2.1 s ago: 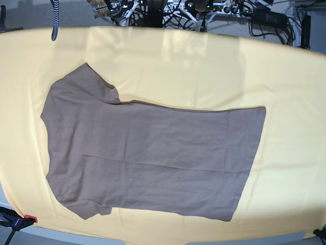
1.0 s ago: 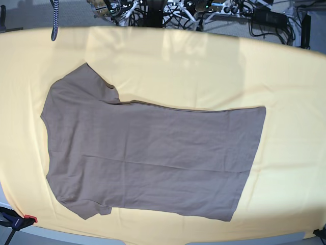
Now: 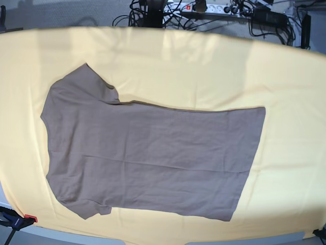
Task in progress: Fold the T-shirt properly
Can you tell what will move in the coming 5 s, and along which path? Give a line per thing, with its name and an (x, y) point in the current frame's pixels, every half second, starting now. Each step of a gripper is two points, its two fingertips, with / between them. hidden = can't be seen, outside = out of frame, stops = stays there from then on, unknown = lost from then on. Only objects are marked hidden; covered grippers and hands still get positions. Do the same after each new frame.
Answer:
grey T-shirt: (145, 151) (145, 151) (145, 151) (144, 151) (144, 152) (144, 152) (142, 147) (140, 128) (141, 108) (141, 98) (141, 104)
robot's left gripper: outside (234, 18)/(234, 18) (237, 58)/(237, 57) (264, 99)/(258, 82) (248, 122)/(245, 108) (246, 116)/(246, 115) (246, 109)/(246, 107) (248, 82)/(248, 81) (249, 47)/(249, 45) (246, 48)/(246, 47) (243, 81)/(243, 80)
robot's right gripper: outside outside (98, 52)/(97, 52) (103, 69)/(98, 74) (107, 63)/(92, 76) (97, 67)/(83, 81) (70, 75)/(69, 76) (68, 42)/(67, 43) (61, 8)/(61, 9) (66, 36)/(66, 37) (70, 72)/(69, 73)

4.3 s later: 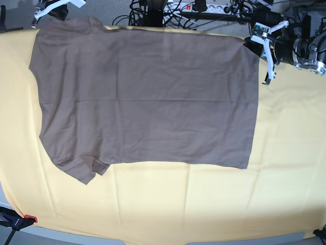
grey T-shirt: (141, 95) (141, 102) (141, 108) (141, 112) stops
robot's left gripper: (245, 43)/(246, 42) (250, 69)/(250, 68) (240, 83)/(240, 82) (243, 85)/(244, 84) (245, 89)/(245, 88) (251, 102)/(253, 84) (253, 102)/(255, 83) (252, 101)/(253, 82) (251, 75)/(253, 66) (249, 72)/(253, 52) (253, 78)/(256, 58)
robot's right gripper: (65, 19)/(64, 20) (65, 60)/(64, 61) (62, 84)/(61, 85) (58, 92)/(58, 93) (60, 93)/(59, 94) (62, 84)/(52, 97) (57, 56)/(47, 70) (52, 61)/(42, 74) (48, 69)/(47, 71) (50, 66)/(44, 75) (49, 68)/(42, 76)

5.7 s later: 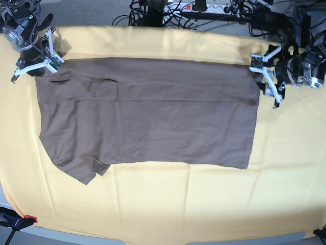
grey T-shirt: (141, 113) (141, 113) (141, 113) (140, 114) (139, 110) (139, 97) (139, 90) stops
robot's left gripper: (258, 82)/(261, 64) (258, 84)/(260, 65) (253, 84)/(255, 67) (251, 82)/(252, 80) (254, 84)/(254, 82) (261, 55)/(261, 53) (262, 56)/(265, 41) (266, 78)/(267, 61) (266, 97)/(265, 78) (273, 100)/(271, 82) (279, 122)/(271, 113)
robot's right gripper: (49, 68)/(42, 76) (49, 68)/(42, 76) (49, 69)/(42, 77) (42, 76)/(41, 77) (35, 65)/(35, 66) (38, 46)/(37, 47) (40, 34)/(31, 49) (27, 65)/(16, 79) (34, 41)/(24, 56) (27, 46)/(16, 61) (11, 69)/outside

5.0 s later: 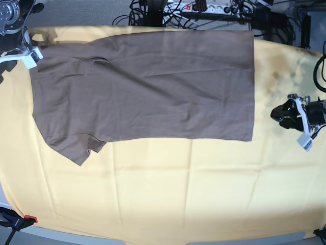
grey T-shirt: (139, 89) (139, 89) (139, 89) (139, 89) (139, 89) (139, 89) (139, 89) (139, 89) (139, 90) (139, 97) (140, 107)
robot's left gripper: (279, 122)/(271, 113) (259, 120)/(251, 118) (246, 129)/(238, 125) (265, 134)/(256, 131) (240, 134)/(231, 131) (243, 133)/(243, 132) (243, 133)/(243, 133) (243, 133)/(243, 133) (243, 133)/(242, 133) (245, 138)/(244, 138) (244, 162)/(244, 162)
robot's right gripper: (11, 69)/outside (15, 74)/(2, 86) (15, 74)/(2, 86) (17, 73)/(3, 85) (18, 74)/(5, 87) (28, 89)/(11, 100) (53, 137)/(36, 143) (59, 149)/(46, 148) (67, 148)/(60, 147) (48, 155)/(46, 154) (45, 166)/(43, 166)

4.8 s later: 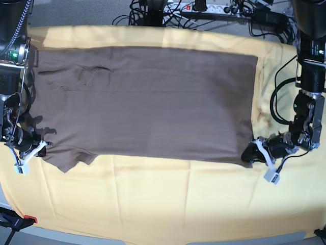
grey T-shirt: (140, 106) (139, 109) (138, 107) (137, 95) (136, 89) (135, 87) stops
robot's left gripper: (245, 158)/(244, 157) (238, 152)/(238, 151) (233, 147)/(233, 146) (239, 122)/(238, 121) (241, 102)/(240, 101) (246, 103)/(246, 103) (249, 106)/(243, 96) (259, 100)/(252, 91) stops
robot's right gripper: (45, 159)/(44, 158) (53, 164)/(52, 164) (54, 152)/(52, 153) (49, 137)/(47, 138) (47, 123)/(45, 124) (38, 122)/(37, 123) (43, 117)/(32, 122) (52, 124)/(39, 129) (57, 131)/(57, 131) (64, 112)/(64, 113) (55, 96)/(54, 96)

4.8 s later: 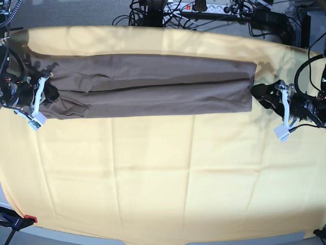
grey T-shirt: (138, 86) (138, 86) (138, 86) (138, 86) (138, 86) (138, 86) (138, 86) (138, 86) (135, 86) (118, 87) (112, 87)
robot's left gripper: (259, 100)/(252, 91) (260, 100)/(253, 91) (278, 104)/(271, 94) (276, 99)/(276, 99) (292, 131)/(292, 131) (286, 102)/(286, 102) (265, 89)/(256, 87) (242, 88)/(240, 88) (240, 100)/(240, 100) (172, 100)/(172, 99) (135, 106)/(126, 95)
robot's right gripper: (61, 100)/(60, 101) (60, 82)/(48, 93) (58, 91)/(53, 98) (59, 94)/(59, 94) (57, 110)/(57, 110) (57, 92)/(57, 92) (59, 92)/(58, 92) (60, 92)/(60, 92) stops

